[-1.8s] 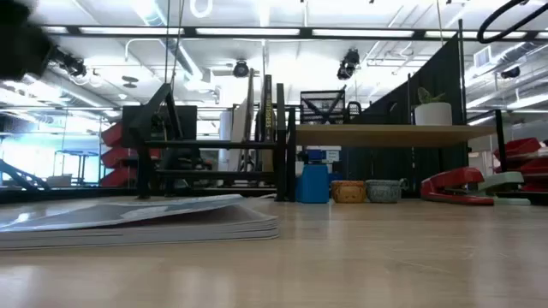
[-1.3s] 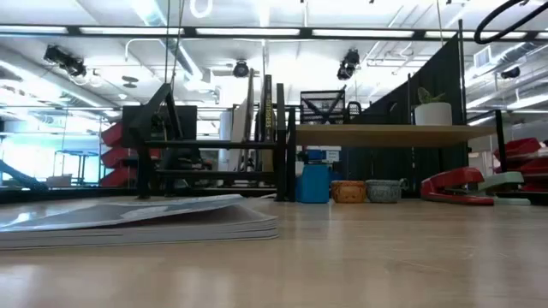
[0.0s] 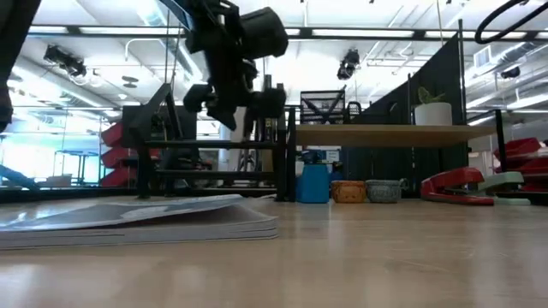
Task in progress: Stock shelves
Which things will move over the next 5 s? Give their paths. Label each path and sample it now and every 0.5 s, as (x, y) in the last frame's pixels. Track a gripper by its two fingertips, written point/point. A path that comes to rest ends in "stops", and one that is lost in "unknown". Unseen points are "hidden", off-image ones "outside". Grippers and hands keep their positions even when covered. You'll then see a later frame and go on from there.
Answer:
thin grey magazine: (133, 222) (133, 222) (133, 222) (133, 222) (133, 223) (132, 223) (131, 223) (131, 223) (131, 223) (123, 224) (79, 230)
thin Acadia book: (242, 128) (253, 79) (257, 17) (224, 40) (172, 99) (138, 145) (134, 159) (137, 159) (142, 162) (161, 181) (155, 221)
left gripper: (235, 130)/(249, 130) (242, 82)/(247, 81) outside outside outside (102, 105)/(86, 126) (100, 127)/(82, 161) (101, 121)/(80, 166) (112, 122)/(82, 171) (144, 137)/(103, 177) outside

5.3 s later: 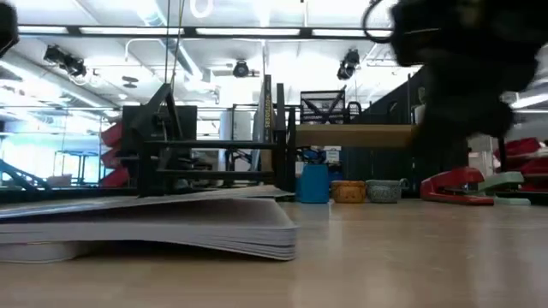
thin grey magazine: (60, 232) (70, 231) (116, 228) (125, 229) (146, 229) (152, 229) stops
thin Acadia book: (137, 223) (144, 222) (156, 215) (144, 213) stops
thick black paperback book: (265, 127) (265, 127) (265, 127) (265, 127) (265, 127) (265, 127) (265, 127) (265, 127) (264, 127) (257, 127) (253, 127)
left gripper: outside outside (67, 190)/(35, 201) (63, 171)/(32, 173) (99, 207)/(75, 208) (119, 166)/(108, 164) (193, 52)/(216, 42) (234, 91)/(257, 92) (238, 113)/(266, 111) (238, 122)/(262, 120) (242, 125)/(254, 124)
right gripper: (411, 152)/(424, 157) (346, 188)/(356, 194) (308, 207)/(321, 210) (308, 201)/(319, 205) (284, 197)/(296, 200) (305, 166)/(313, 171) (383, 77)/(391, 85) (448, 87)/(457, 95) (451, 100)/(462, 111) stops

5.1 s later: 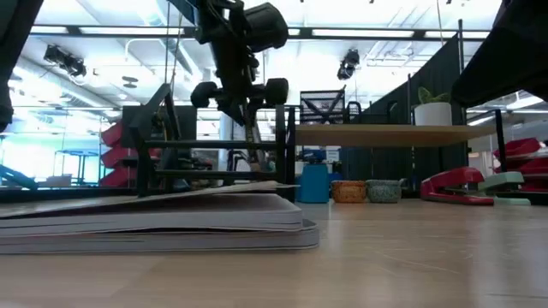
thick black paperback book: (253, 127) (260, 119) (271, 46) (247, 21) (184, 68) (150, 90) (141, 125) (133, 160) (133, 163) (137, 195) (147, 197)
left gripper: (243, 125)/(252, 125) (251, 107)/(261, 105) outside outside outside (128, 4)/(60, 81) (135, 60)/(60, 124) (142, 115)/(60, 168) (143, 120)/(56, 169) (137, 137)/(98, 156) outside
right gripper: (451, 98)/(462, 107) (451, 98)/(462, 107) (451, 98)/(462, 107) (451, 98)/(462, 107) (437, 92)/(446, 101) (423, 86)/(433, 97) (420, 88)/(431, 98) (418, 89)/(428, 99) (418, 89)/(428, 99) (418, 90)/(428, 100) (386, 144)/(394, 151)

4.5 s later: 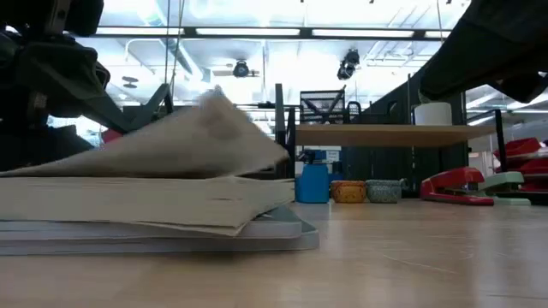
thin grey magazine: (152, 231) (152, 231) (152, 231) (152, 231) (160, 232) (179, 234) (181, 235) (170, 234) stops
thin Acadia book: (147, 220) (150, 221) (153, 222) (155, 222) (162, 223) (176, 223) (176, 224) (162, 222) stops
thick black paperback book: (137, 195) (147, 197) (157, 199) (164, 200) (172, 200) (188, 199) (192, 198) (176, 199) stops
left gripper: (137, 137)/(98, 156) outside outside (21, 188)/(4, 190) (71, 190)/(50, 191) (116, 195)/(90, 195) (133, 192)/(107, 192) (152, 181)/(137, 183) (175, 137)/(164, 133) (184, 110)/(174, 114) (193, 102)/(181, 108)
right gripper: (418, 90)/(428, 100) (386, 144)/(394, 151) (354, 197)/(360, 201) (335, 207)/(343, 210) (318, 195)/(330, 199) (315, 192)/(327, 196) (334, 202)/(348, 205) (333, 200)/(342, 204) outside outside (366, 37)/(373, 45)

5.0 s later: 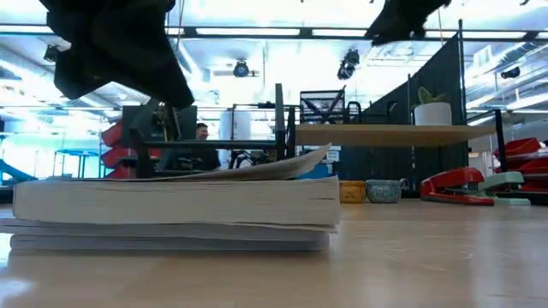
slim black pen: (332, 106) (332, 106) (333, 101) (336, 74) (340, 48) hidden hidden hidden hidden hidden hidden
left gripper: (193, 102)/(181, 108) (202, 94)/(191, 100) (209, 87)/(199, 94) (210, 87)/(199, 94) (211, 86)/(200, 94) (232, 67)/(222, 74) (252, 46)/(243, 53) (270, 17)/(261, 27) outside outside outside
right gripper: (366, 37)/(373, 45) (349, 65)/(357, 71) (338, 82)/(346, 85) (345, 53)/(352, 56) (353, 24)/(359, 27) (413, 43)/(419, 46) (462, 58)/(468, 61) (468, 57)/(473, 55) (383, 37)/(389, 40) (323, 41)/(330, 48) (320, 71)/(327, 76)

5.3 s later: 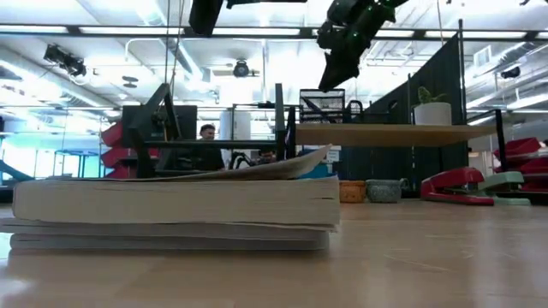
black mesh desk organizer: (344, 108) (346, 108) (348, 108) (349, 109) (349, 108) (349, 94) (351, 82) (357, 91) (364, 100) (368, 105) (368, 105)
black marker pen: (319, 111) (321, 112) (322, 112) (324, 112) (324, 113) (325, 96) (327, 81) (330, 90) (334, 100) (335, 105) (335, 104)
right gripper: (319, 88)/(325, 92) (316, 93)/(324, 97) (314, 97)/(322, 102) (311, 102)/(321, 107) (310, 108)/(323, 113) (313, 92)/(327, 97) (317, 76)/(329, 80) (318, 83)/(328, 86) (320, 89)/(327, 92) stops

